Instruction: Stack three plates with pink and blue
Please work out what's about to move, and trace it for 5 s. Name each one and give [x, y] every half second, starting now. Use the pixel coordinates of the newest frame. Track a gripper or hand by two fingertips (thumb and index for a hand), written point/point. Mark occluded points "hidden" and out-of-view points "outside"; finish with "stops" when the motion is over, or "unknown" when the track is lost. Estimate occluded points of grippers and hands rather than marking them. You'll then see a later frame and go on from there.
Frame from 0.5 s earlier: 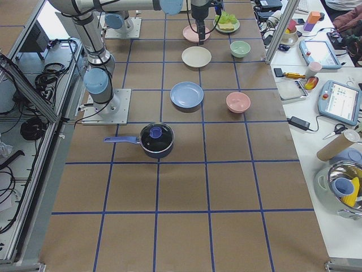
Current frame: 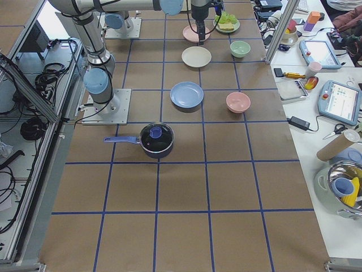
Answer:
blue plate: [187, 95] [187, 95] [187, 95] [187, 95] [187, 95] [187, 95] [187, 95] [187, 95] [189, 94] [192, 94] [198, 91]
pink plate: [196, 33] [196, 33] [196, 33] [196, 33] [196, 33] [196, 33] [196, 32] [196, 32] [199, 33] [201, 33] [198, 46]
left gripper: [201, 45]/[201, 42] [202, 50]/[202, 47] [202, 55]/[202, 52] [202, 60]/[202, 57] [199, 92]/[200, 89] [196, 100]/[197, 97] [192, 105]/[193, 102] [189, 110]/[189, 107] [191, 109]/[191, 107] [193, 108]/[193, 107] [199, 105]/[199, 104]
right gripper: outside outside outside outside [195, 26]/[195, 24] [195, 30]/[195, 28] [194, 35]/[194, 33] [194, 39]/[194, 37] [197, 41]/[197, 39] [201, 42]/[201, 41] [197, 54]/[197, 53]

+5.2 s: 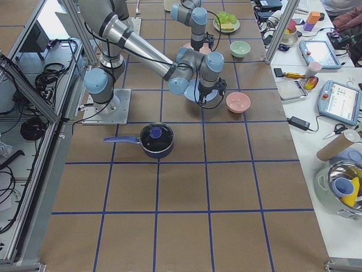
blue plate: [201, 90] [202, 83] [204, 75] [203, 63] [200, 54] [198, 52] [197, 53] stops
left gripper: [202, 104]/[202, 103] [203, 96]/[203, 94] [203, 87]/[203, 86] [201, 74]/[201, 72] [196, 63]/[196, 61] [194, 61]/[194, 59] [199, 64]/[199, 61] [206, 68]/[206, 65] [205, 63]/[206, 60] [204, 58]/[204, 55] [203, 53]/[203, 50]
right gripper: [196, 60]/[196, 58] [198, 48]/[198, 46] [201, 37]/[201, 34] outside outside outside outside outside outside outside outside
person's hand: outside outside outside outside outside outside outside [359, 7]/[360, 14] [357, 12]/[358, 20] [355, 13]/[355, 21] [353, 12]/[353, 21]

